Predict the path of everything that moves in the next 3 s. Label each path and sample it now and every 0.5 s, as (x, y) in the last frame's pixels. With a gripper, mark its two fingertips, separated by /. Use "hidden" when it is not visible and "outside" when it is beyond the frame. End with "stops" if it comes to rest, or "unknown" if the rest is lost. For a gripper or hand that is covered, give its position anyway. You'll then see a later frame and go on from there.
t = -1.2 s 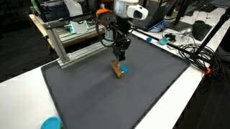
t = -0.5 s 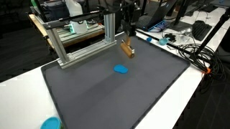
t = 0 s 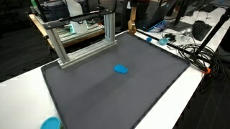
wooden hand roller: (132, 20) (126, 25) (120, 28) (109, 23) (106, 20) (103, 21) (100, 23)
gripper: (135, 0)/outside (131, 2)/outside (116, 11)/(122, 8) (101, 5)/(107, 2) (102, 0)/outside (99, 2)/(105, 1) (95, 6)/(101, 5)

